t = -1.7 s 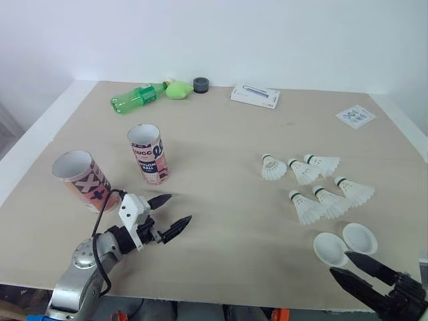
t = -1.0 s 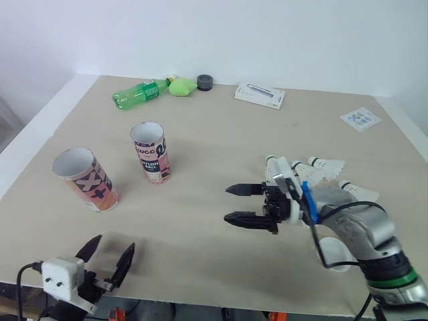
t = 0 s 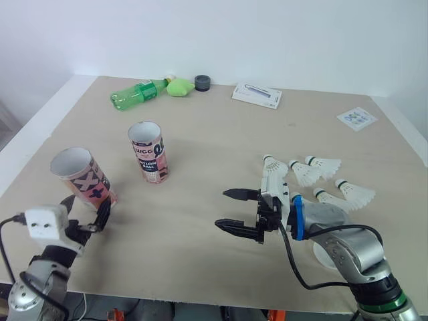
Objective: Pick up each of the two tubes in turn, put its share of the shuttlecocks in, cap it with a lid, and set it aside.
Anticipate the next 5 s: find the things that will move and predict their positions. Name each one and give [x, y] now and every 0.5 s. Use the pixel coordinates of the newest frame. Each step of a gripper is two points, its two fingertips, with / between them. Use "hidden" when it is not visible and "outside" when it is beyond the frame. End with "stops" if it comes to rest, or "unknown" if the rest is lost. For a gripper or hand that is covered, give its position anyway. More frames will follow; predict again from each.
pink shuttlecock tube with X pattern: [85, 180] [86, 177] [87, 180] [92, 181] [94, 181] [95, 181] [96, 181] [123, 192] [167, 198] [200, 195] [215, 202]
left gripper: [74, 195]/[110, 196] [75, 182]/[111, 178] [80, 183]/[112, 180] [86, 183]/[120, 181] [89, 186]/[123, 187] [89, 186]/[121, 185] [90, 186]/[122, 185] [119, 193]/[142, 203] [165, 195]/[175, 219] [196, 191]/[200, 218] [209, 200]/[212, 225]
right gripper: [223, 193]/[215, 223] [226, 190]/[217, 220] [229, 190]/[219, 219] [229, 190]/[220, 218] [231, 190]/[222, 219] [231, 191]/[222, 220] [231, 191]/[222, 221] [241, 191]/[234, 221] [269, 188]/[260, 215] [306, 198]/[293, 222] [326, 234]/[312, 257]

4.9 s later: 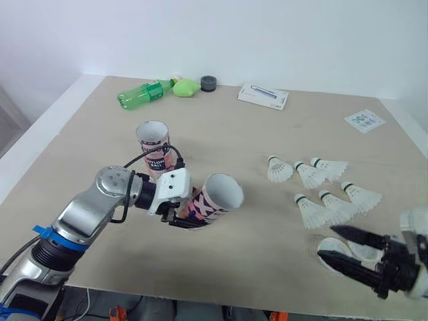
pink shuttlecock tube with X pattern: [212, 201] [214, 210] [215, 205] [216, 200] [217, 198] [218, 197] [219, 194] stops
white shuttlecock with green band: [312, 211] [312, 211] [312, 211] [309, 209] [303, 198] [289, 177] [250, 176] [227, 189] stops
white shuttlecock with green band: [338, 206] [338, 206] [338, 206] [339, 206] [339, 206] [340, 207] [342, 208] [346, 210] [344, 209] stops
left gripper: [207, 199]/[210, 223] [208, 207]/[208, 233] [210, 203]/[209, 228] [211, 197]/[211, 221] [212, 196]/[213, 219] [213, 194]/[214, 218] [214, 192]/[215, 215] stops
right gripper: [330, 227]/[317, 252] [314, 229]/[294, 244] [312, 219]/[288, 230] [306, 212]/[288, 218] [294, 203]/[290, 205] [282, 183]/[278, 187] [254, 178]/[252, 191] [262, 154]/[259, 183] [270, 172]/[257, 186] [271, 177]/[257, 184] [267, 173]/[258, 178]

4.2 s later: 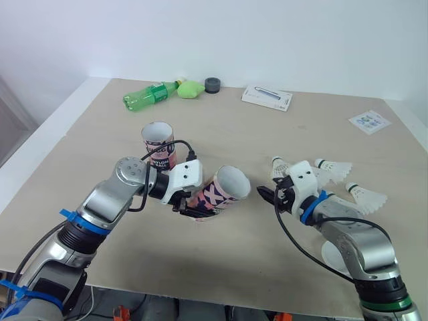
white shuttlecock with green band: [282, 170] [276, 166] [270, 162] [269, 151] [276, 130] [253, 162] [243, 177] [239, 181] [235, 185] [233, 187] [232, 187]
right gripper: [273, 179]/[257, 188] [269, 176]/[258, 182] [265, 172]/[259, 176] [268, 163]/[264, 165] [281, 146]/[276, 148] [268, 173]/[265, 178] [271, 180]/[265, 190] [303, 198]/[294, 208] [335, 217]/[323, 227] [347, 219]/[332, 227] [334, 213]/[326, 214]

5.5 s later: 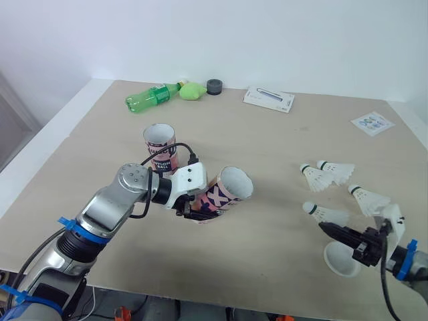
pink shuttlecock tube with X pattern: [223, 194] [224, 194] [224, 192] [223, 192] [224, 191] [224, 190] [225, 190] [225, 188] [237, 191] [240, 191] [238, 202]
white shuttlecock with green band: [327, 215] [296, 172] [252, 173] [236, 180] [235, 181] [234, 182] hidden [235, 181] [245, 180] [243, 178] [239, 193]
left gripper: [219, 192]/[219, 215] [220, 191]/[221, 214] [220, 190]/[221, 213] [220, 190]/[221, 213] [220, 189]/[221, 212] [221, 187]/[222, 211] [221, 187]/[223, 210] [222, 185]/[224, 208] [233, 188]/[238, 213] [240, 189]/[245, 214] [237, 198]/[242, 225]
right gripper: [322, 223]/[318, 224] [294, 184]/[290, 188] [256, 177]/[255, 188] [238, 170]/[244, 194] [235, 178]/[240, 193] [232, 186]/[235, 191] [224, 189]/[226, 192] [226, 177]/[229, 181] [261, 152]/[263, 157] [307, 167]/[307, 172] [326, 193]/[325, 196]

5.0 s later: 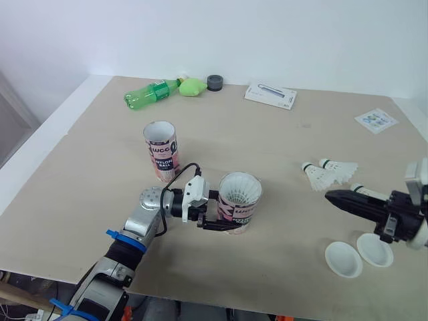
pink shuttlecock tube with X pattern: [238, 202] [247, 205] [256, 213] stops
white shuttlecock with green band: [239, 193] [248, 197] [257, 205] [257, 203] [257, 201] [259, 199] [261, 199] [261, 202] hidden hidden hidden
round white plastic lid: [343, 259] [343, 259] [343, 259] [342, 259] [341, 253] [323, 219] [300, 193] [275, 191] [265, 197] [262, 195] [261, 194]
left gripper: [237, 198]/[242, 225] [246, 199]/[250, 228] [255, 207]/[257, 236] [254, 205]/[257, 235] [254, 203]/[256, 232] [255, 202]/[257, 230] [256, 203]/[256, 232] [256, 206]/[254, 234] stops
right gripper: [326, 193]/[325, 196] [364, 238]/[344, 263] [352, 222]/[344, 250] [340, 225]/[334, 251] [336, 237]/[335, 242] [319, 200]/[317, 205] [293, 172]/[293, 177] [263, 171]/[264, 176] [251, 180]/[252, 185] [249, 178]/[252, 182] [241, 168]/[249, 186]

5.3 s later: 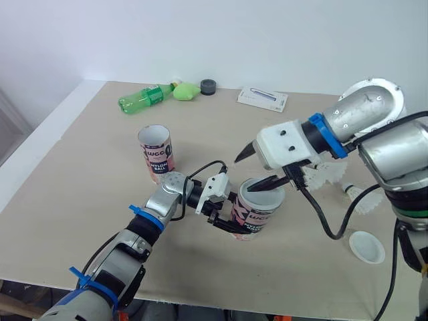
left gripper: [254, 204]/[251, 233] [254, 204]/[251, 233] [254, 204]/[251, 233] [254, 204]/[251, 233] [254, 204]/[251, 233] [253, 204]/[251, 232] [252, 205]/[251, 233] [251, 205]/[249, 233] [250, 205]/[250, 233] [249, 207]/[247, 236] [239, 209]/[235, 240]
right gripper: [235, 162]/[247, 190] [248, 159]/[254, 173] [260, 167]/[263, 172] [264, 187]/[266, 192] [258, 198]/[261, 202] [255, 195]/[258, 200] [254, 194]/[257, 199] [253, 195]/[255, 199] [261, 188]/[263, 193] [287, 186]/[288, 192] [307, 202]/[308, 206]

